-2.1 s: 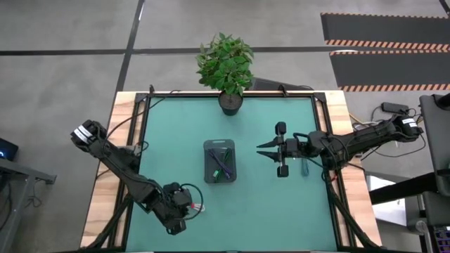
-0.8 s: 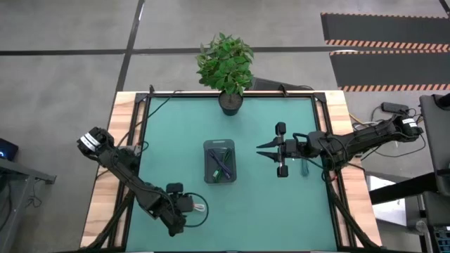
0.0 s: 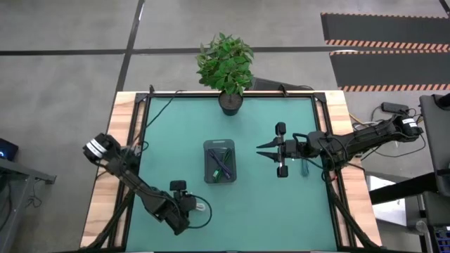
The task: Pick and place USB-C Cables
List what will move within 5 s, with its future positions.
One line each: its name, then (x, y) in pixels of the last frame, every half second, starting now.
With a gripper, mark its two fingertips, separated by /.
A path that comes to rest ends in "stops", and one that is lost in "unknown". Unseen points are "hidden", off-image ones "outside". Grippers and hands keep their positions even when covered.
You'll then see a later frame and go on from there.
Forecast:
white coiled cable with red tie: (194, 206) (197, 205) (204, 203) (217, 184) (224, 170) (224, 165) (222, 158) (220, 153) stops
left gripper: (193, 203)/(192, 209) (195, 204)/(195, 208) (201, 201)/(202, 205) (214, 182)/(216, 186) (222, 169)/(224, 173) (222, 164)/(225, 167) (221, 157)/(224, 160) (218, 152)/(221, 155) stops

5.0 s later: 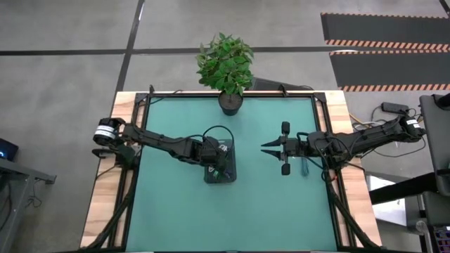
left gripper: (216, 155)/(219, 157) (216, 155)/(219, 157) (216, 154)/(220, 158) (215, 154)/(221, 160) (215, 154)/(223, 162) (215, 154)/(221, 165) (216, 154)/(218, 167) (216, 154)/(216, 170) (214, 153)/(213, 169) stops
right gripper: (260, 145)/(260, 150) (260, 145)/(260, 150) (260, 145)/(260, 150) (260, 145)/(260, 150) (260, 145)/(260, 150) (267, 146)/(268, 152) (276, 146)/(278, 153) (285, 147)/(288, 154) (294, 150)/(302, 154) (296, 154)/(308, 154) (298, 155)/(308, 155)

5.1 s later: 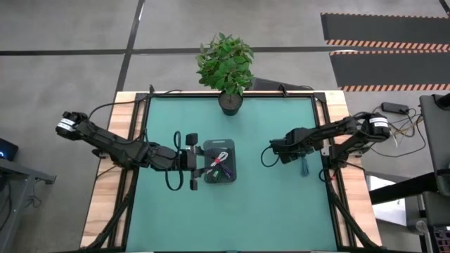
teal coiled cable: (304, 164) (302, 164) (291, 159) (260, 156) (249, 170) (245, 176) (243, 175) (241, 176) (240, 171) (234, 157) (227, 149)
left gripper: (213, 153)/(212, 168) (213, 153)/(212, 168) (213, 153)/(212, 168) (215, 153)/(215, 169) (226, 161)/(226, 175) (237, 169)/(235, 180) (242, 170)/(240, 179) (243, 174)/(242, 176) (241, 170)/(241, 173) (233, 157)/(235, 160) (225, 150)/(228, 152)
right gripper: (299, 155)/(307, 155) (298, 156)/(302, 155) (287, 154)/(290, 153) (258, 152)/(258, 155) (248, 167)/(248, 169) (246, 173)/(246, 175) (244, 172)/(245, 175) (243, 172)/(244, 176) (246, 163)/(245, 171) (259, 149)/(258, 159) (271, 144)/(270, 153)

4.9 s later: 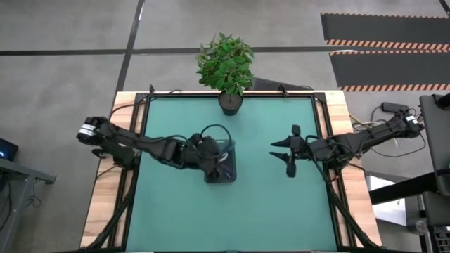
teal coiled cable: (227, 148) (227, 151) (229, 160) stops
left gripper: (225, 150)/(228, 153) (225, 150)/(228, 151) (226, 156)/(230, 157) (227, 160)/(231, 160) (226, 160)/(230, 160) (226, 160)/(230, 160) (224, 160)/(231, 160) (221, 160)/(233, 160) (220, 157)/(231, 160) (219, 155)/(226, 167) (209, 162)/(210, 169)

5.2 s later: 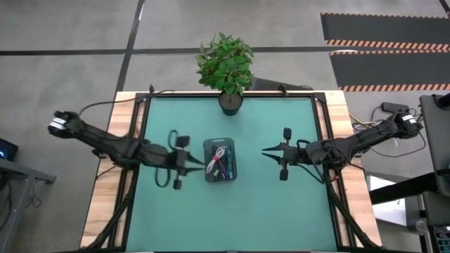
left gripper: (205, 164)/(204, 169) (186, 155)/(185, 159) (174, 149)/(174, 153) stops
right gripper: (262, 150)/(261, 153) (267, 139)/(266, 142) (274, 134)/(274, 137) (284, 132)/(283, 134) (290, 131)/(289, 134) (289, 135)/(287, 138) stops

